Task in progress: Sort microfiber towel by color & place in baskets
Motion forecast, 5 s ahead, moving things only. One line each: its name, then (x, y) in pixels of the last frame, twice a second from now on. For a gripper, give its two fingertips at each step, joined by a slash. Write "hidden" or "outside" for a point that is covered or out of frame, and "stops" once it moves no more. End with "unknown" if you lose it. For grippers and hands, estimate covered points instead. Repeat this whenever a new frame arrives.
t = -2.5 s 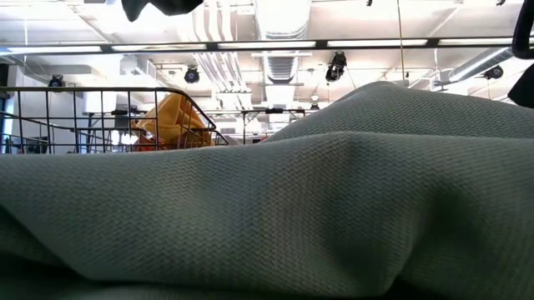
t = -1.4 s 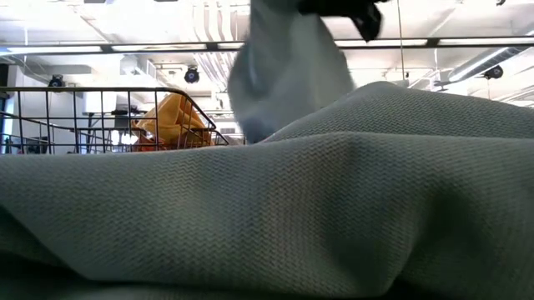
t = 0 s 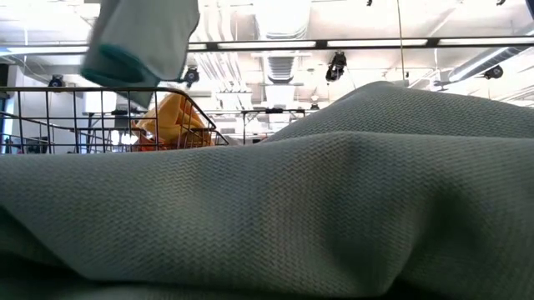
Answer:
gray towel with teal trim: (143, 35) (154, 62) (160, 76) (161, 79) (163, 83) (136, 149) (113, 169) stops
right gripper: outside outside outside outside (171, 2)/(175, 0) (164, 44)/(173, 58) (223, 35)/(242, 51) (292, 37)/(335, 52) (308, 42)/(362, 67) (295, 55)/(335, 72) (295, 81)/(319, 102)

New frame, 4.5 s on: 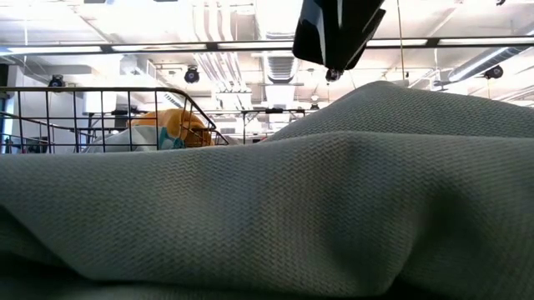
gray towel with teal trim: (284, 204) (284, 204) (284, 204) (280, 204) (271, 203) (265, 198) (265, 193) (196, 100) (139, 26) (132, 29) (121, 42)
right gripper: (295, 55)/(335, 72) (295, 81)/(319, 102) (330, 125)/(355, 142) (371, 157)/(404, 170) (424, 189)/(444, 195) (430, 197)/(442, 200) (390, 179)/(400, 182) outside outside outside outside

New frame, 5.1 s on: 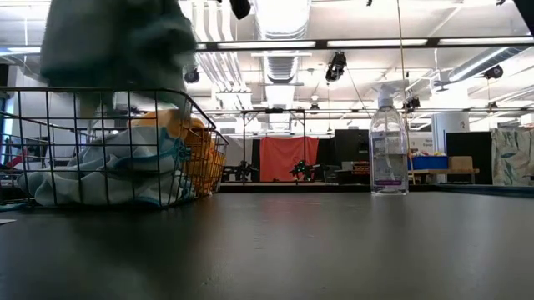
gray towel with teal trim: (117, 47) (111, 102) (108, 132) stops
right gripper: outside outside outside outside outside (340, 20)/(350, 25) (345, 32)/(356, 36) (342, 35)/(353, 40) stops

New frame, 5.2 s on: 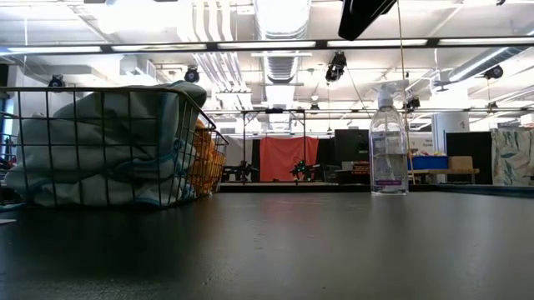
gray towel with teal trim: (3, 213) (2, 214) (1, 214) (1, 214) (2, 214) (55, 148) (108, 81) (162, 15) (116, 46) (70, 77) (45, 112)
left gripper: outside outside outside outside outside outside outside outside outside (62, 38)/(66, 36) (47, 37)/(52, 35)

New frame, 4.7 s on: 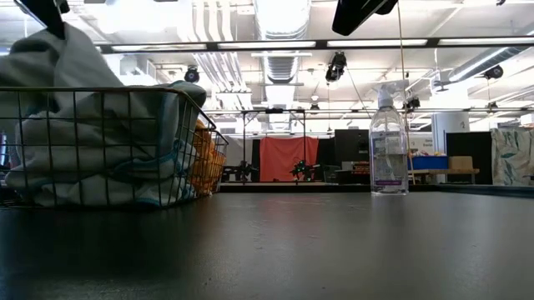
gray towel with teal trim: (52, 90) (40, 127) stops
orange towel: hidden hidden hidden hidden hidden hidden hidden hidden hidden (8, 58) (42, 22)
left gripper: (62, 38)/(66, 36) (37, 37)/(43, 35) outside outside outside outside outside outside outside outside outside

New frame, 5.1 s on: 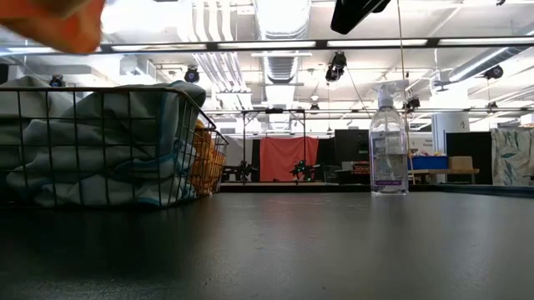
orange towel: (50, 13) (133, 13) (136, 48) hidden hidden hidden hidden hidden hidden hidden hidden
left gripper: outside outside (147, 23)/(153, 22) (155, 36)/(160, 35) (162, 50)/(168, 48) (169, 52)/(174, 50) outside (44, 65)/(63, 70) (61, 32)/(68, 28) stops
right gripper: (331, 29)/(344, 34) (331, 29)/(344, 34) (330, 29)/(343, 34) (331, 28)/(343, 34) (331, 27)/(344, 33) (331, 27)/(344, 32) (322, 5)/(335, 11) (279, 17)/(290, 25) (298, 4)/(306, 12) (361, 13)/(368, 17) (412, 20)/(418, 22)

